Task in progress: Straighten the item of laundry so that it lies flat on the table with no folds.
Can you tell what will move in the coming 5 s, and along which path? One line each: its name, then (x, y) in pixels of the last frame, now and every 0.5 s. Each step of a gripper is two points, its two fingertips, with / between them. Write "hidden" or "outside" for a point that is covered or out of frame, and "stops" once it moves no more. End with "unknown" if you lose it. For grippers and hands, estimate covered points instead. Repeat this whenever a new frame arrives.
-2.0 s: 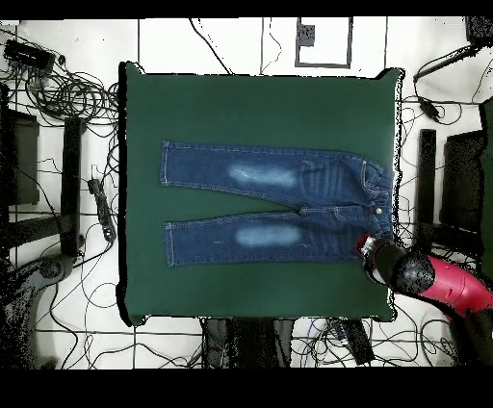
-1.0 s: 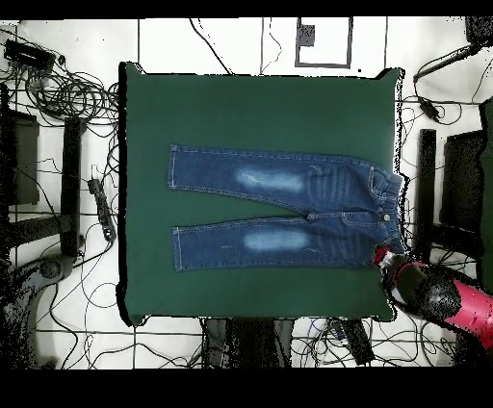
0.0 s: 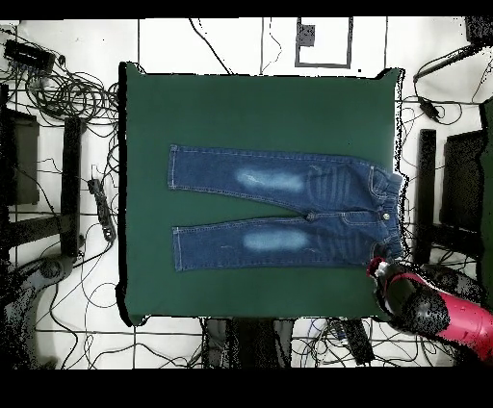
gripper: (382, 263)/(382, 263) (367, 264)/(367, 264) (352, 267)/(352, 267) (335, 276)/(335, 276) (315, 278)/(315, 278) (306, 279)/(306, 279) (306, 279)/(306, 279) (302, 279)/(302, 279) (302, 282)/(302, 282) (300, 278)/(300, 278) (282, 267)/(282, 267)

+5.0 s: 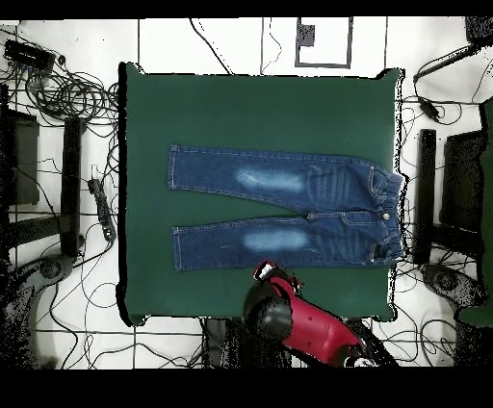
gripper: (282, 267)/(282, 267) (277, 255)/(277, 255) (282, 243)/(282, 243) (281, 243)/(281, 243) (278, 249)/(278, 249) stops

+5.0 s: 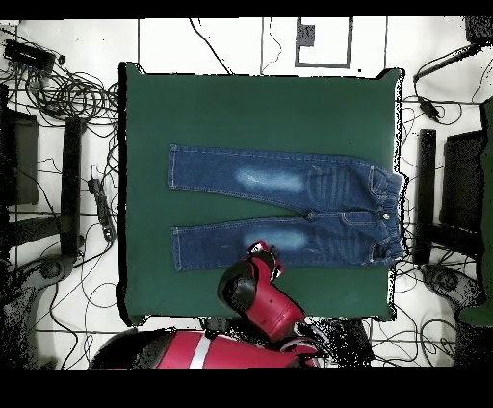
gripper: (277, 251)/(277, 251) (255, 278)/(255, 278) (239, 299)/(239, 299) (247, 288)/(247, 288) (249, 269)/(249, 269) (248, 269)/(248, 269) (249, 267)/(249, 267) (247, 265)/(247, 265) (244, 264)/(244, 264) (244, 264)/(244, 264) (234, 262)/(234, 262)

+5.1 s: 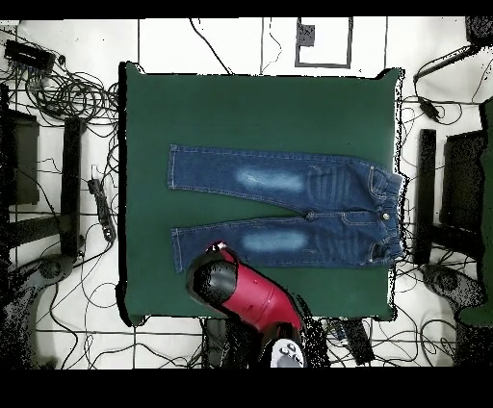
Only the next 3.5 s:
gripper: (237, 255)/(237, 255) (242, 241)/(242, 241) (252, 238)/(252, 238) (254, 237)/(254, 237) (252, 237)/(252, 237) (242, 240)/(242, 240) (235, 243)/(235, 243) (227, 251)/(227, 251)

